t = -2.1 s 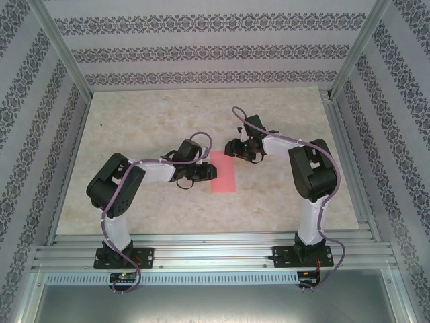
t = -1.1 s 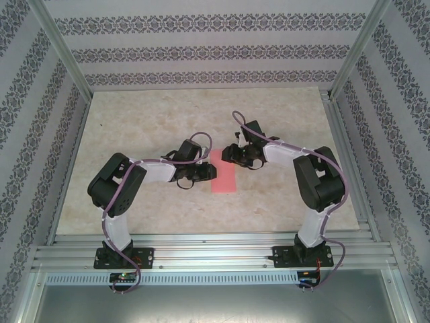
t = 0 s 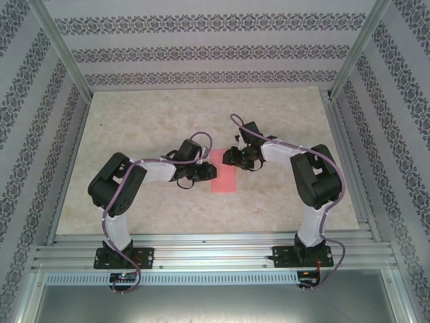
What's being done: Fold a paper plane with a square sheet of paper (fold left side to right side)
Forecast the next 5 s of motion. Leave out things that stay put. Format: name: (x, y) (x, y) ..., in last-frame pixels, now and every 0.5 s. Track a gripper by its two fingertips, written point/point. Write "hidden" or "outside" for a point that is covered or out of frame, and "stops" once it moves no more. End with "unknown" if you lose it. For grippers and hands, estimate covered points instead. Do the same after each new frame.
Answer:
robot's left gripper: (212, 177)/(216, 176) (212, 177)/(216, 176) (212, 176)/(217, 175) (214, 177)/(224, 181) (223, 184)/(234, 192) (224, 185)/(226, 187) (225, 185)/(225, 185) (221, 178)/(221, 178) (218, 178)/(218, 178) (214, 176)/(215, 177) (215, 175)/(216, 176)
robot's right gripper: (224, 163)/(233, 166) (225, 163)/(231, 164) (229, 168)/(229, 168) (227, 167)/(227, 167) (228, 168)/(228, 168) (228, 168)/(228, 168) (230, 163)/(237, 166) (238, 178)/(240, 180) (228, 186)/(229, 186) (229, 191)/(230, 191) (229, 191)/(229, 191)

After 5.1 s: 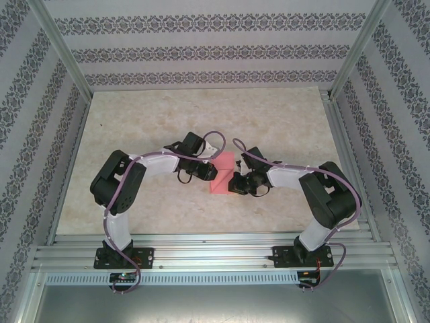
robot's right gripper: (228, 191)/(229, 191) (229, 191)/(229, 191) (229, 191)/(229, 191) (229, 191)/(229, 191) (229, 191)/(229, 191) (229, 191)/(229, 191) (228, 191)/(229, 191) (228, 191)/(229, 191) (228, 177)/(230, 178) (221, 175)/(222, 175) (219, 176)/(220, 177)

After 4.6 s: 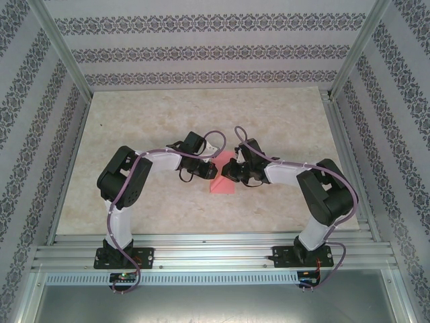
robot's right gripper: (221, 175)/(222, 175) (219, 176)/(220, 177) (219, 176)/(220, 177) (222, 177)/(223, 177) (226, 188)/(227, 189) (226, 188)/(227, 189) (226, 188)/(227, 189) (226, 188)/(227, 189) (226, 188)/(227, 189) (228, 184)/(230, 185) (224, 173)/(225, 174)

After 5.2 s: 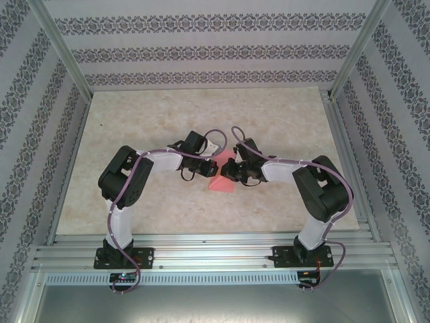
robot's left gripper: (217, 172)/(217, 173) (217, 173)/(217, 173) (216, 172)/(217, 173) (211, 164)/(213, 165) (219, 181)/(221, 181) (216, 186)/(217, 186) stops
robot's right gripper: (221, 174)/(222, 175) (222, 177)/(223, 178) (222, 178)/(223, 179) (222, 179)/(223, 179) (222, 179)/(223, 179) (222, 179)/(223, 179) (223, 178)/(224, 179) (223, 174)/(224, 175) (219, 183)/(220, 184) stops

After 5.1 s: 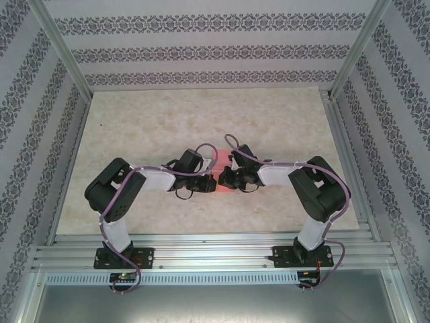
robot's left gripper: (216, 189)/(216, 189) (216, 189)/(216, 189) (216, 189)/(216, 189) (215, 189)/(216, 189) (215, 190)/(215, 190) (215, 190)/(216, 190) (215, 191)/(216, 191) (210, 197)/(210, 197) (204, 197)/(205, 197) (213, 191)/(214, 191) (213, 192)/(213, 192)
robot's right gripper: (219, 183)/(220, 184) (220, 176)/(220, 176) (217, 179)/(218, 179) (219, 179)/(219, 179) (227, 172)/(228, 172) (237, 163)/(238, 164) (219, 178)/(220, 179) (219, 177)/(220, 178) (219, 176)/(220, 176) (219, 176)/(220, 176) (215, 180)/(216, 181)

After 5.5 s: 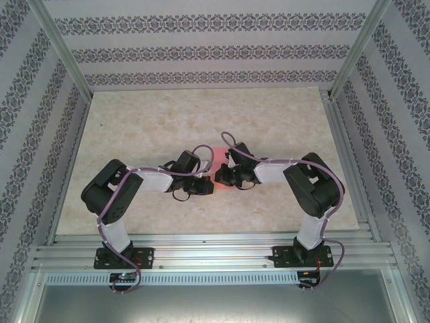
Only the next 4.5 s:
pink paper sheet: (224, 168) (230, 161) (230, 161) (230, 162) (229, 163) (229, 164) (230, 164) (230, 164) (231, 155) (231, 131)
robot's left gripper: (213, 192)/(213, 192) (213, 192)/(213, 192) (213, 173)/(219, 172) (221, 168)/(226, 167) (220, 169)/(220, 169) (220, 169)/(220, 169) (220, 169)/(220, 169) (219, 169)/(221, 168) (199, 159)/(209, 155) (205, 143)/(210, 138)
robot's right gripper: (216, 181)/(217, 181) (224, 174)/(225, 174) (236, 161)/(242, 163) (242, 171)/(248, 174) (236, 168)/(241, 173) (229, 161)/(233, 165) (230, 162)/(235, 166) (231, 165)/(234, 167) (233, 157)/(233, 157) (230, 134)/(230, 134)

